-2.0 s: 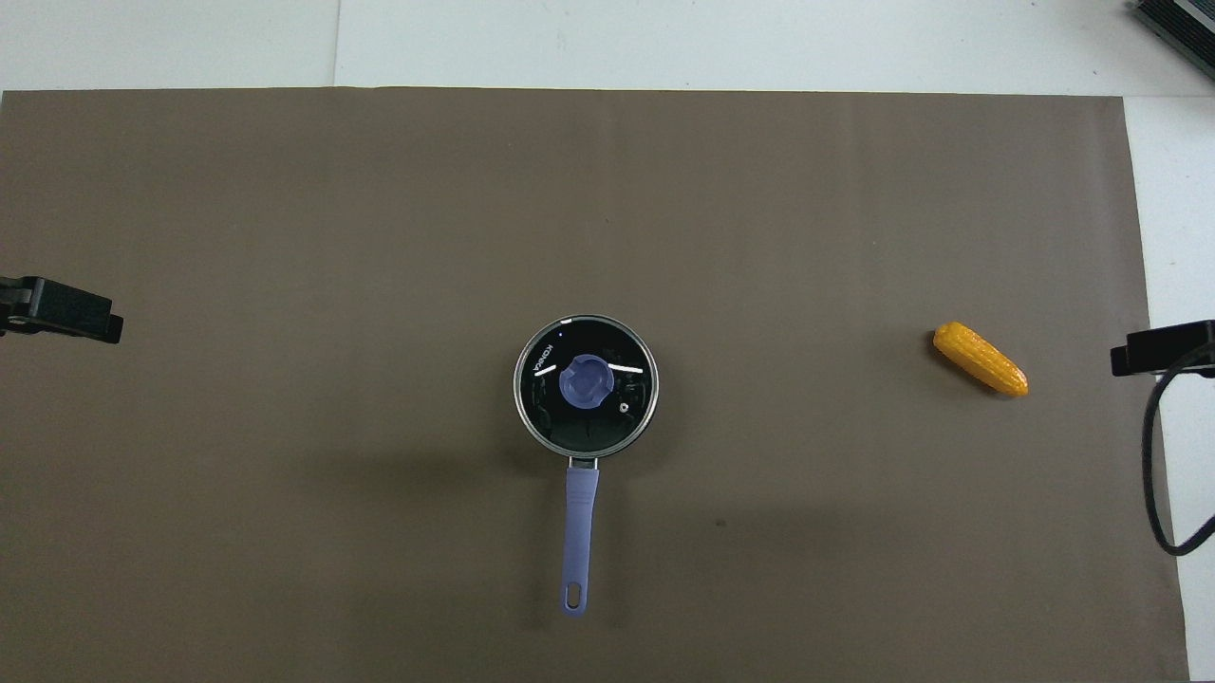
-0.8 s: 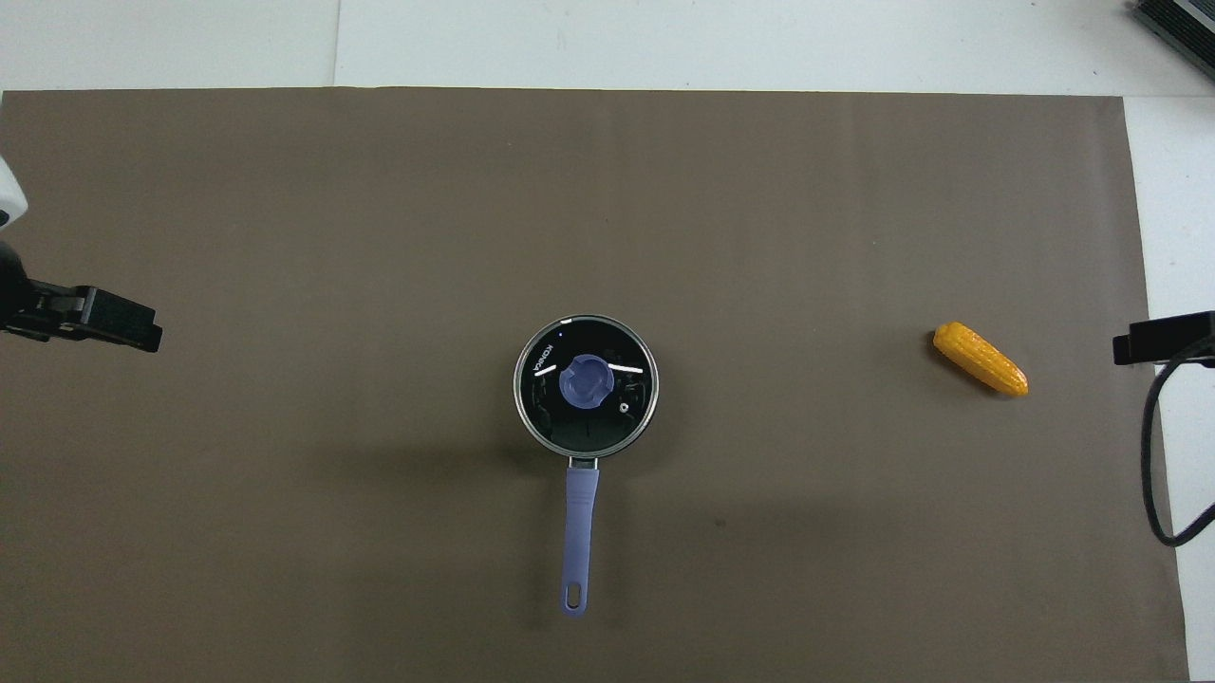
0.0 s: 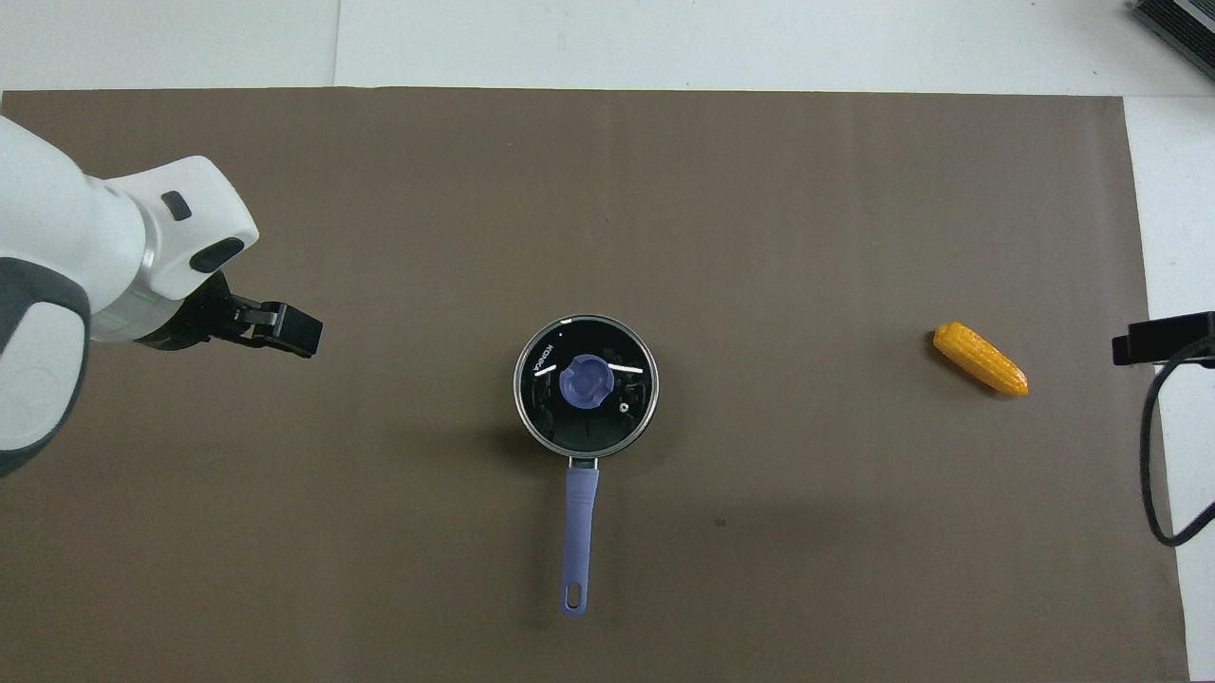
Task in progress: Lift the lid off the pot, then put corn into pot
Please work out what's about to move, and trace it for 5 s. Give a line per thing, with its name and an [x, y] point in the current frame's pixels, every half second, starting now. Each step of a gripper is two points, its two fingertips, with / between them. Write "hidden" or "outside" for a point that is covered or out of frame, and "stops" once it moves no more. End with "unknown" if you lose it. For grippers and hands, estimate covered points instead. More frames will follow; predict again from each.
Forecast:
glass lid with blue knob: [587, 385] [587, 385] [587, 385] [587, 385] [587, 385] [587, 385] [587, 385] [594, 382] [533, 337] [383, 293] [211, 288]
yellow corn cob: [980, 359] [980, 359] [980, 359] [980, 359] [980, 359] [980, 359] [980, 359] [980, 359] [981, 355] [1012, 327] [949, 320]
robot's left gripper: [299, 343]/[206, 329] [401, 342]/[311, 332] [517, 347]/[432, 347] [607, 360]/[531, 367] [621, 365]/[546, 372] [619, 375]/[546, 382] [605, 378]/[562, 382] [605, 368]/[570, 372] [546, 327]/[509, 330] [401, 287]/[360, 285] [222, 285]/[181, 278]
robot's right gripper: outside/[1124, 351] outside/[1124, 351] outside/[1123, 351] [1201, 328]/[1095, 338] [1106, 313]/[1035, 353] [1033, 309]/[995, 371] [996, 309]/[972, 371] [989, 323]/[964, 379] [979, 341]/[968, 363] [1019, 314]/[1001, 335] [950, 305]/[922, 319]

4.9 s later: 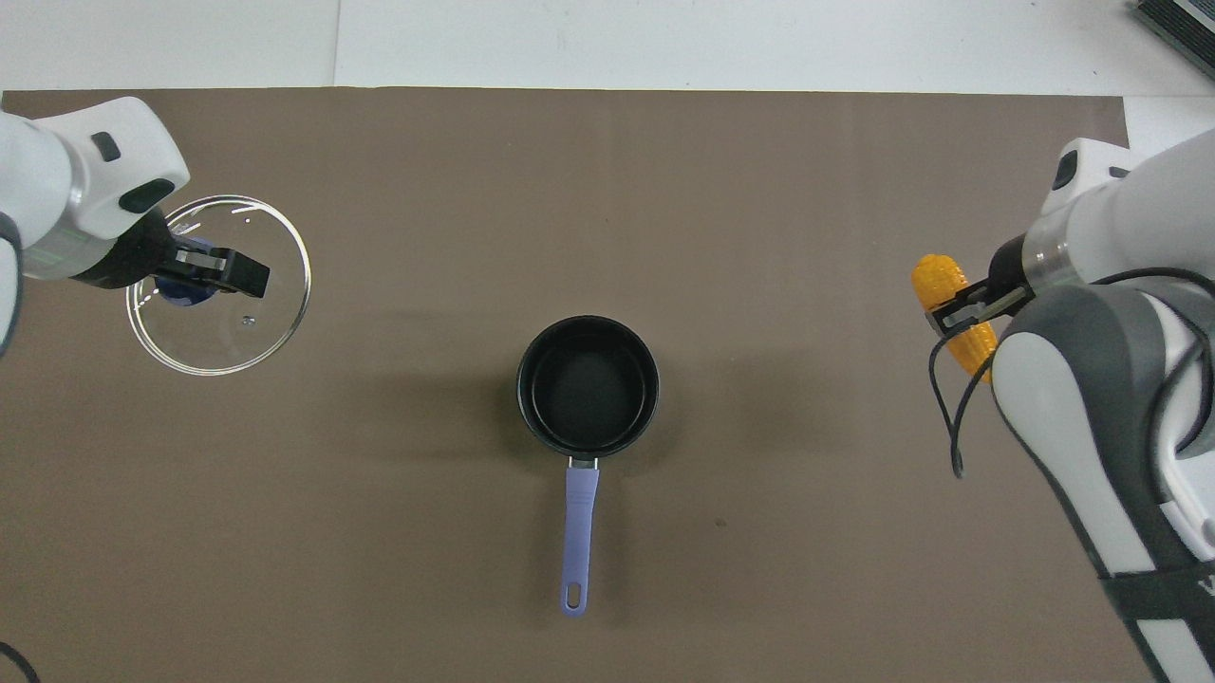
glass lid with blue knob: [218, 285] [150, 312] [150, 360] [145, 404] [148, 428] [175, 446] [188, 448] stops
yellow corn cob: [959, 319] [864, 332] [704, 352] hidden hidden hidden hidden hidden [599, 387] stops
robot's left gripper: [241, 282]/[199, 276] [149, 331]/[106, 326] [164, 376]/[124, 372] [156, 405]/[120, 400] [165, 436]/[132, 431] [190, 446]/[159, 442] [202, 443]/[149, 435] [186, 384]/[111, 378] [189, 325]/[103, 326] [149, 306]/[53, 307] [112, 305]/[7, 305]
robot's right gripper: [966, 303]/[939, 318] [796, 351]/[765, 358] [656, 356]/[626, 362] [600, 372]/[573, 381] [595, 373]/[570, 383] [586, 384]/[561, 394] [591, 385]/[567, 395] [609, 373]/[553, 395] [691, 315]/[614, 334] [855, 273]/[766, 277] [1033, 276]/[933, 263]

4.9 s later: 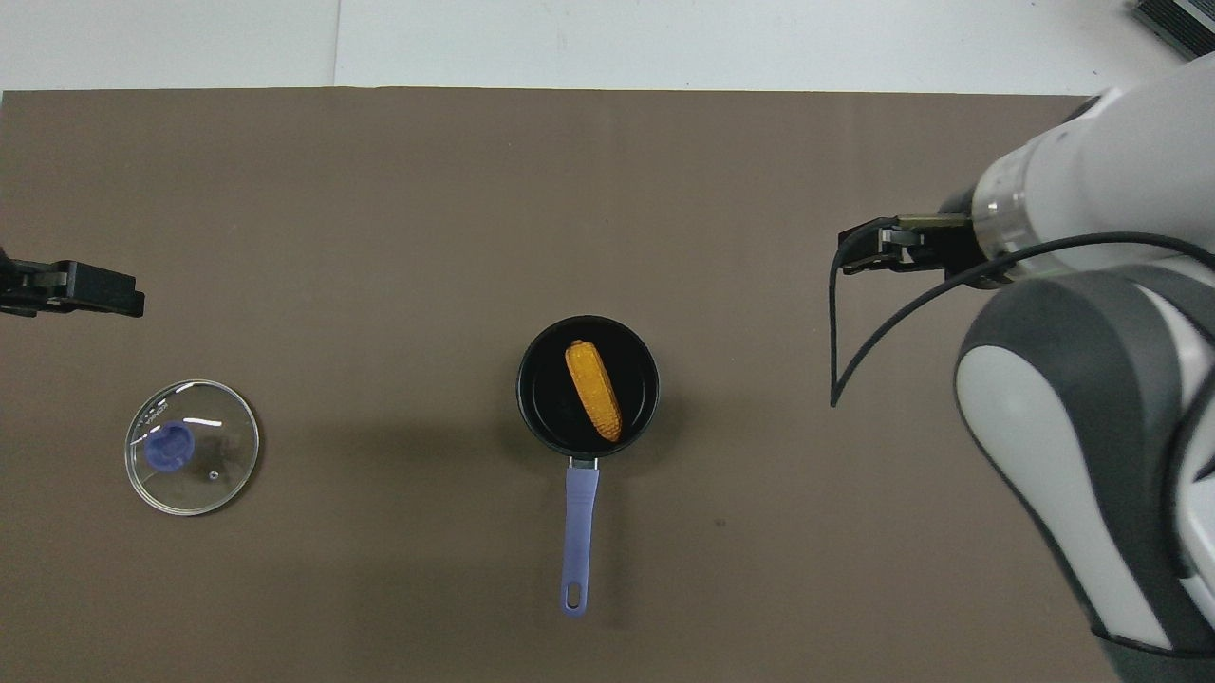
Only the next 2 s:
robot's right gripper: [1000, 270]/[903, 260] [1141, 296]/[1033, 275] [1211, 326]/[1098, 304] outside/[1107, 340] outside/[1111, 342]

